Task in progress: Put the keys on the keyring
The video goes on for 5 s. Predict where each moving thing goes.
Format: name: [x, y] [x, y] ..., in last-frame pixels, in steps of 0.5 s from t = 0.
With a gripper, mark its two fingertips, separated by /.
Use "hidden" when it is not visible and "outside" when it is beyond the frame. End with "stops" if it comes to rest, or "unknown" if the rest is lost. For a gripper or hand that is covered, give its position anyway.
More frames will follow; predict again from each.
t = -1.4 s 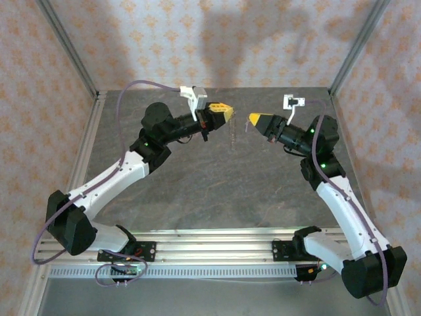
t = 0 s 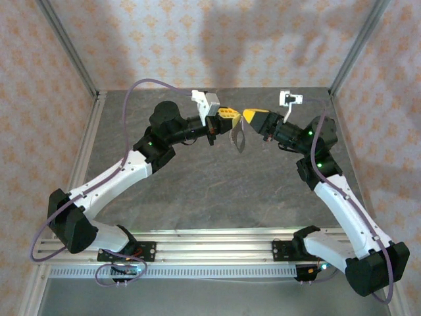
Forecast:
metal key holder with keyring: [237, 134] [237, 134] [237, 134] [236, 132] [235, 128] [233, 124] [232, 121] [230, 118] [226, 115] [229, 113] [229, 112]
key with lilac head: [241, 123] [241, 123] [241, 123] [241, 124] [242, 118] [240, 112] [237, 110] [235, 107] stops
robot's left gripper: [239, 114]/[239, 114] [239, 114]/[239, 114] [238, 113]/[238, 113] [238, 110]/[238, 110] [237, 105]/[237, 105] [231, 98]/[231, 98] [228, 94]/[228, 94] [230, 95]/[230, 95] stops
robot's right gripper: [245, 112]/[245, 112] [245, 113]/[245, 113] [246, 114]/[246, 114] [242, 114]/[242, 114] [252, 108]/[255, 108] [260, 98]/[262, 100] [240, 97]/[243, 100] [237, 97]/[239, 100] [237, 97]/[237, 97] [236, 99]/[237, 100] [240, 95]/[242, 98]

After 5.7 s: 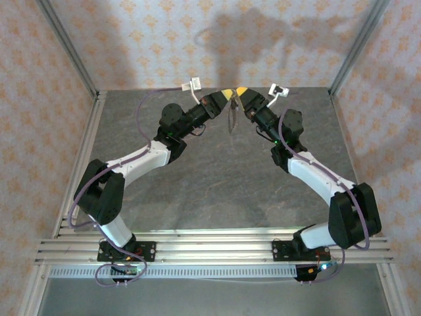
metal key holder with keyring: [232, 113] [230, 112] [229, 113] [228, 112] [226, 111] [223, 113] stops
key with lilac head: [235, 105] [236, 105] [234, 105] [233, 105] [230, 107] [229, 109] stops
robot's left gripper: [230, 91]/[230, 91] [230, 91]/[230, 91] [229, 91]/[229, 91] [229, 91]/[229, 91] [228, 92]/[228, 92] [204, 85]/[209, 82] [207, 90]/[213, 88] [218, 97]/[222, 96] [225, 98]/[228, 97] [222, 96]/[226, 95] [214, 88]/[218, 88]
robot's right gripper: [238, 89]/[239, 92] [238, 90]/[238, 93] [235, 92]/[236, 94] [233, 91]/[233, 93] [233, 94]/[233, 94] [232, 97]/[232, 97] stops

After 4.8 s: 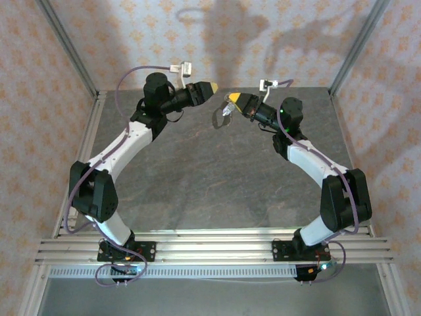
robot's left gripper: [212, 87]/[217, 86] [223, 92]/[226, 92] [223, 93]/[227, 92] [219, 92]/[223, 92] [226, 97]/[228, 97] [227, 97]/[227, 97] [227, 100]/[227, 100] [225, 95]/[225, 95] [226, 94]/[226, 94] [226, 93]/[226, 93] [222, 89]/[222, 89]
robot's right gripper: [231, 96]/[231, 96] [228, 98]/[228, 98] [228, 99]/[228, 99] [229, 98]/[229, 98] [229, 99]/[229, 99] [229, 99]/[229, 99] [240, 94]/[241, 96] [237, 99]/[238, 102] [229, 105]/[229, 105] [236, 105]/[237, 107] [239, 89]/[240, 92]

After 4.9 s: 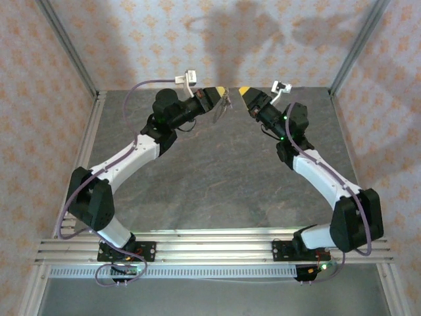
metal key holder with keyring: [221, 107] [222, 107] [222, 108] [219, 109] [221, 109] [220, 109] [220, 109] [223, 112] [223, 112] stops
robot's right gripper: [241, 89]/[242, 92] [231, 88]/[232, 91] [228, 87]/[229, 89] [227, 87]/[227, 89] [226, 89]/[226, 89] [226, 90]/[226, 90] [226, 90]/[226, 90] [227, 91]/[230, 95] [236, 91]/[239, 94] stops

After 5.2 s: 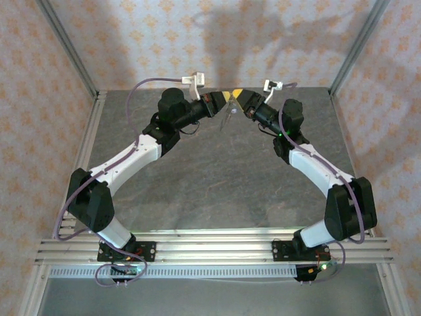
key with lilac head: [234, 108] [233, 108] [232, 108] [232, 107] [232, 111] [228, 101] [224, 101] [225, 101] [226, 101] [230, 105] [234, 110]
robot's left gripper: [228, 94]/[228, 94] [228, 94]/[228, 94] [228, 94]/[228, 94] [228, 94]/[228, 94] [220, 93]/[225, 92] [208, 75]/[214, 75] [215, 89]/[220, 88] [220, 89]/[222, 88] [221, 91]/[222, 91] [225, 94]/[225, 94] [226, 101]/[226, 101]
robot's right gripper: [234, 92]/[235, 95] [233, 92]/[234, 94] [232, 92]/[233, 93] [231, 93]/[231, 93] [233, 95]/[233, 95] [225, 89]/[225, 89] [223, 90]/[223, 90] [223, 90]/[223, 90] [223, 88]/[223, 88] [226, 87]/[226, 89] [246, 97]/[248, 101]

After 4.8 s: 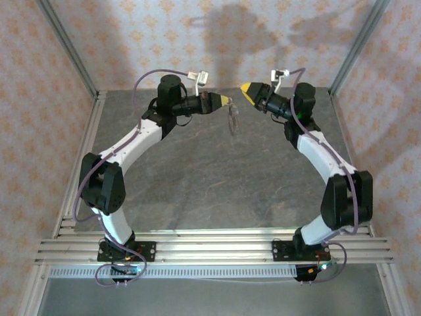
metal key holder with keyring: [232, 118] [228, 117] [225, 116] [226, 116] [226, 115] [225, 114] stops
key with lilac head: [235, 110] [233, 110] [231, 110] [231, 109] [232, 108] [230, 108] stops
robot's right gripper: [241, 87]/[243, 91] [240, 109]/[244, 112] [238, 118]/[243, 120] [237, 118]/[243, 119] [230, 110]/[235, 111] [228, 114]/[228, 114] [225, 117]/[225, 117] [237, 109]/[242, 109] [231, 93]/[234, 96] [228, 91]/[230, 93] [228, 92]/[229, 94]

